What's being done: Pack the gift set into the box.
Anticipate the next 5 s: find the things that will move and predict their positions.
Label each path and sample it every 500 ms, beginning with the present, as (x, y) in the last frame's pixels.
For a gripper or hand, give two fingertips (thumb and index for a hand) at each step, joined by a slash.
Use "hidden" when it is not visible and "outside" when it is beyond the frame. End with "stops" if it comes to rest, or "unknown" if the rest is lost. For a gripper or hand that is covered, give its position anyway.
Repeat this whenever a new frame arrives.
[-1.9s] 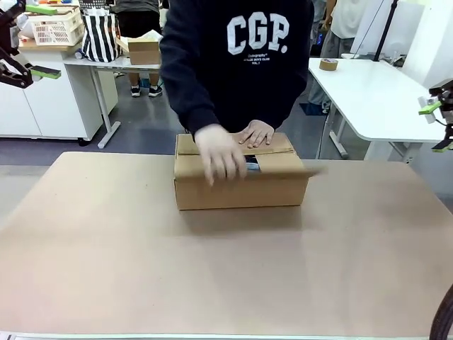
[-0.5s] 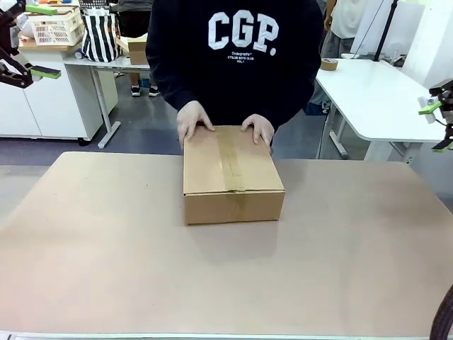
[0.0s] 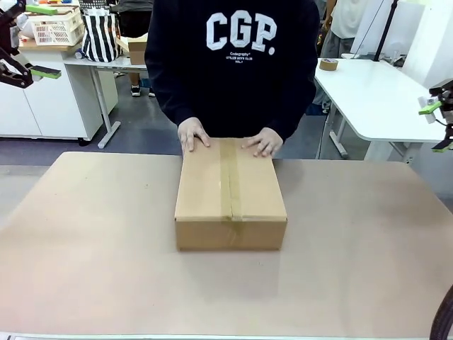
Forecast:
brown cardboard box: (231, 196) (230, 201) (229, 206) stops
robot's left gripper: (53, 13)/(60, 72) (53, 13)/(60, 72) (78, 19)/(85, 73) (135, 77)/(150, 102) (143, 97)/(159, 110) (169, 158)/(182, 131) (172, 165)/(185, 136) (190, 205)/(202, 174) (197, 213)/(206, 184) (204, 204)/(208, 176) (203, 210)/(209, 185)
robot's right gripper: (439, 150)/(424, 115) (439, 150)/(424, 115) (408, 135)/(401, 99) (335, 115)/(340, 88) (330, 113)/(338, 88) (273, 155)/(284, 170) (267, 171)/(280, 191) (249, 201)/(261, 224) (261, 178)/(266, 199) (257, 179)/(259, 202) (253, 184)/(256, 206)

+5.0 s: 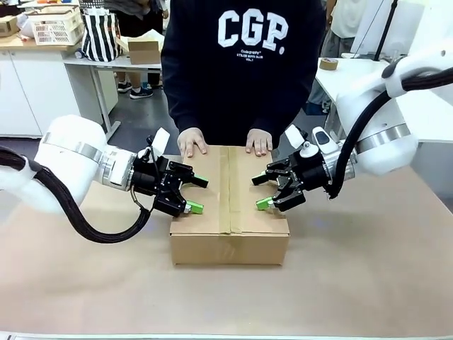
roll of brown packing tape: (328, 64) (328, 64) (328, 64) (328, 64) (328, 64) (328, 64) (328, 64) (338, 62) (292, 62) (255, 73) (244, 88)
hand on the left: (205, 153)/(190, 157) (205, 153)/(190, 157) (205, 153)/(190, 157) (205, 153)/(190, 157) outside (282, 136)/(289, 140) (281, 135)/(288, 138) (264, 139)/(271, 142) (275, 83)/(278, 91) (250, 58)/(254, 67) (242, 75)/(247, 83)
hand on the right: (248, 152)/(258, 155) (248, 152)/(258, 155) (248, 152)/(258, 156) (250, 148)/(260, 151) (264, 122)/(269, 125) outside (321, 65)/(331, 61) (332, 58)/(338, 55) (290, 59)/(289, 58) (258, 65)/(260, 72) (246, 73)/(252, 84)

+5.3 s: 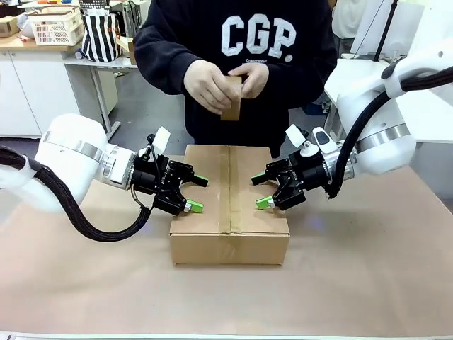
roll of brown packing tape: (231, 98) (238, 126) (238, 138) (233, 142) (232, 149) (233, 156) (232, 155) (233, 151) (231, 142) (231, 130) (229, 127)
hand on the left: (232, 86)/(237, 98) (237, 150)/(242, 160) (238, 165)/(242, 174) (234, 205)/(235, 215) (231, 250)/(229, 260) (230, 268)/(225, 277) (230, 264)/(220, 275) (241, 225)/(231, 240) (242, 141)/(244, 159) (230, 112)/(233, 128) (226, 111)/(231, 126)
hand on the right: (229, 73)/(241, 91) (233, 106)/(248, 116) (233, 125)/(249, 131) (229, 131)/(245, 137) (228, 140)/(243, 144) (229, 148)/(244, 151) (228, 148)/(243, 150) (229, 142)/(244, 146) (229, 128)/(242, 136) (229, 115)/(242, 123) (227, 115)/(238, 121)

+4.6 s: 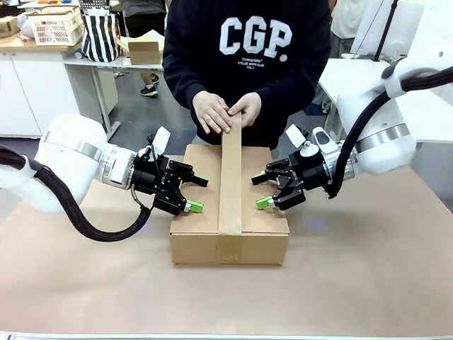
roll of brown packing tape: (231, 127) (228, 127) (228, 137) (228, 144) (228, 141) (232, 141) (240, 141) (254, 140) (266, 142) (275, 147) (277, 149)
hand on the left: (229, 109)/(231, 125) (226, 111)/(231, 126) (227, 123)/(231, 136) (228, 132)/(232, 145) (227, 132)/(236, 149) (230, 138)/(238, 155) (243, 157)/(240, 181) (247, 196)/(241, 219) (239, 188)/(238, 205) (227, 139)/(233, 141) (204, 144)/(203, 143)
hand on the right: (229, 113)/(242, 120) (226, 115)/(237, 121) (227, 127)/(237, 132) (227, 136)/(236, 141) (222, 131)/(235, 139) (226, 132)/(241, 140) (234, 132)/(248, 141) (247, 133)/(262, 140) (259, 134)/(274, 141) (269, 140)/(284, 146) (272, 145)/(285, 148)

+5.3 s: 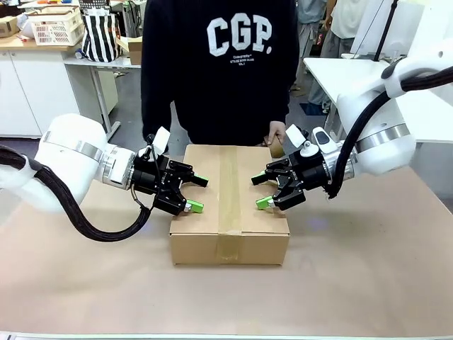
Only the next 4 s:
roll of brown packing tape: (274, 147) (275, 148) (279, 153) (283, 157) (285, 157) stops
hand on the left: (162, 156)/(157, 164) outside outside outside outside outside (184, 152)/(180, 159) stops
hand on the right: (269, 143)/(281, 144) (273, 144)/(285, 143) (276, 149)/(287, 151) (278, 153)/(289, 157) (281, 154)/(291, 159) (283, 155)/(294, 160) stops
robot's left gripper: (203, 209)/(208, 184) (205, 197)/(211, 171) (204, 197)/(210, 172) (201, 188)/(206, 168) (201, 188)/(206, 168) (199, 183)/(203, 168) (145, 148)/(141, 155) (83, 121)/(86, 139) (98, 125)/(99, 142)
robot's right gripper: (252, 184)/(256, 204) (252, 174)/(256, 194) (253, 174)/(257, 194) (264, 171)/(266, 184) (264, 171)/(266, 184) (272, 168)/(271, 177) (334, 141)/(327, 127) (388, 133)/(386, 112) (373, 136)/(370, 116)

